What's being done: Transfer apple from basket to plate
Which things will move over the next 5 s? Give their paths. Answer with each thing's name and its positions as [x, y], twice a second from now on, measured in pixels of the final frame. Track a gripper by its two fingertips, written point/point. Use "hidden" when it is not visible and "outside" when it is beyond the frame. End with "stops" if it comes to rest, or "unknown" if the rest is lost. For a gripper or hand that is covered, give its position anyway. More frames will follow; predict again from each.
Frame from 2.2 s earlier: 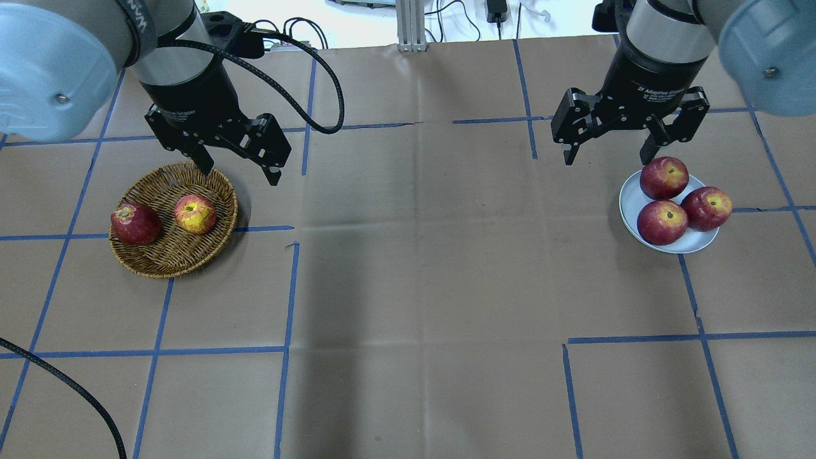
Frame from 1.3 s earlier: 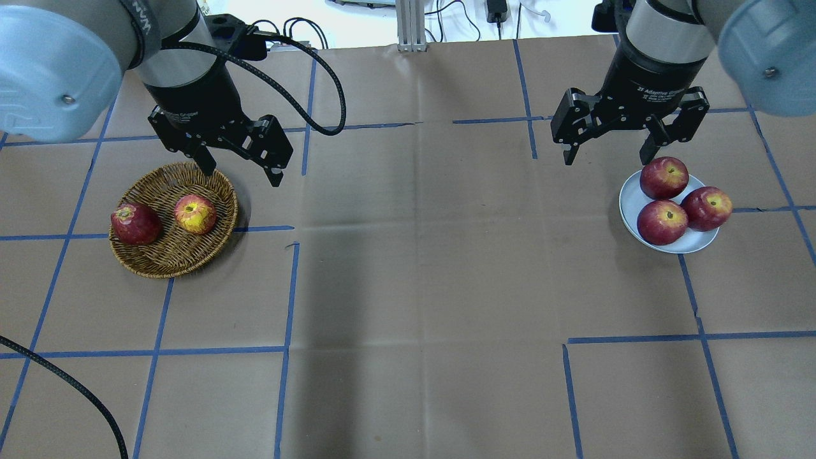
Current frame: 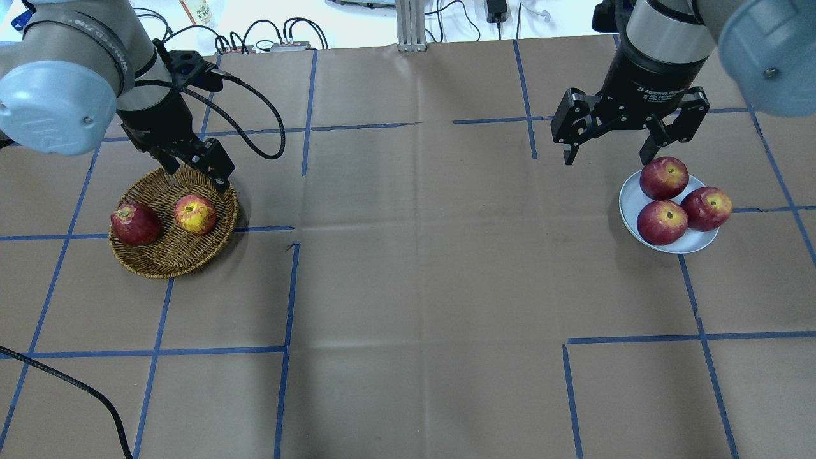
red-yellow apple: [195, 214] [195, 214] [195, 214] [195, 214] [195, 214] [206, 211] [239, 200] [272, 190] [345, 205] [396, 209] [411, 212]
robot's left gripper: [176, 170]/[223, 186] [166, 179]/[202, 199] [171, 185]/[200, 207] [172, 199]/[201, 219] [178, 204]/[206, 223] [183, 208]/[208, 225] [181, 194]/[200, 206] [245, 181]/[270, 190] [347, 207]/[375, 211] [389, 206]/[415, 209] [399, 211]/[425, 215]

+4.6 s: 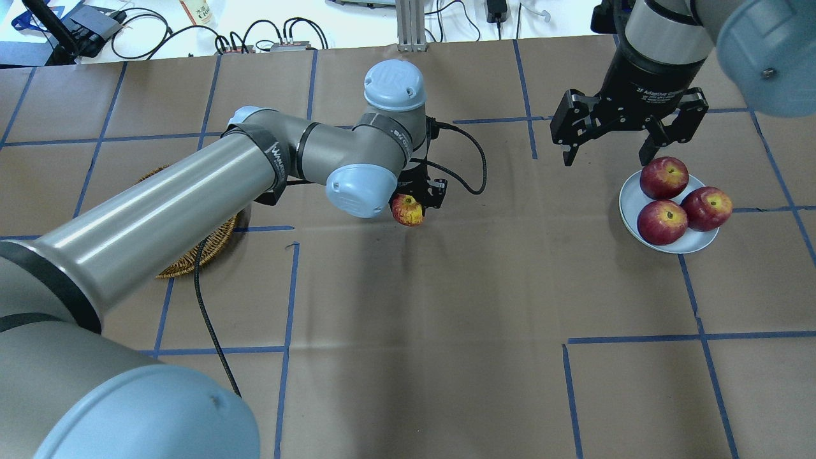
robot's left gripper: [395, 206]/[421, 210] [399, 213]/[425, 217] [400, 213]/[426, 218] [395, 213]/[432, 219] [388, 199]/[433, 206] [335, 158]/[387, 166] [247, 127]/[307, 137] [215, 114]/[279, 125] [205, 110]/[270, 120] stops
robot's right gripper: [569, 160]/[639, 160] [570, 160]/[640, 160] [570, 160]/[640, 159] [571, 161]/[639, 158] [571, 161]/[639, 158] [570, 161]/[639, 158] [569, 160]/[638, 157] [539, 152]/[607, 152] [461, 158]/[522, 160] [407, 169]/[461, 173] [397, 183]/[445, 186]

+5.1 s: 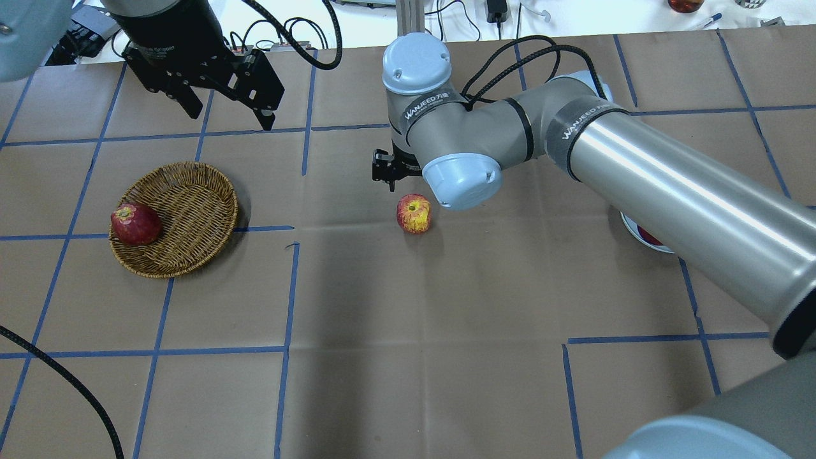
red-yellow apple: [414, 213] [414, 214] [414, 215] [416, 212] [428, 180] [531, 148] [664, 157] [716, 171] [705, 180] [697, 184] [695, 185]
robot's right gripper: [397, 185]/[445, 188] [393, 203]/[437, 203] [392, 215]/[436, 215] [406, 207]/[434, 206] [415, 178]/[443, 178] [514, 147]/[547, 145] [657, 154]/[691, 151] [692, 171]/[722, 169] [681, 181]/[709, 179] [679, 186]/[707, 183] [677, 179]/[721, 176]

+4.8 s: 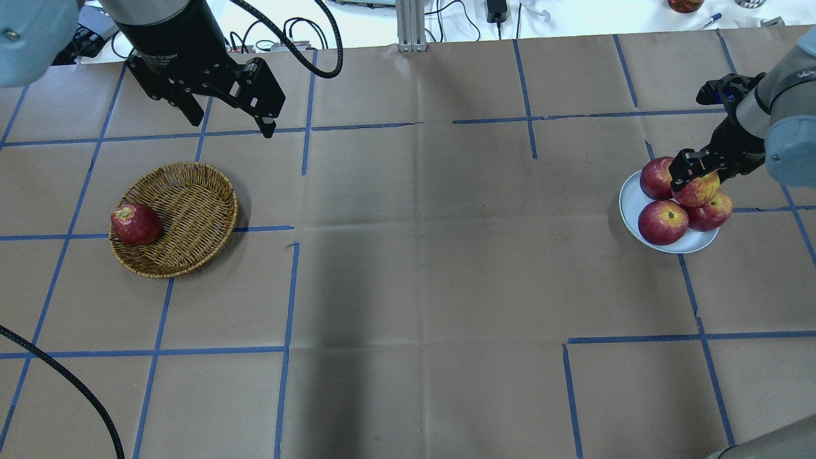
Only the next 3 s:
robot's right gripper: [678, 185]/[712, 182] [687, 161]/[739, 156] [691, 130]/[749, 125] [624, 128]/[690, 123] [591, 154]/[662, 152] [571, 154]/[641, 151] [569, 151]/[638, 148]

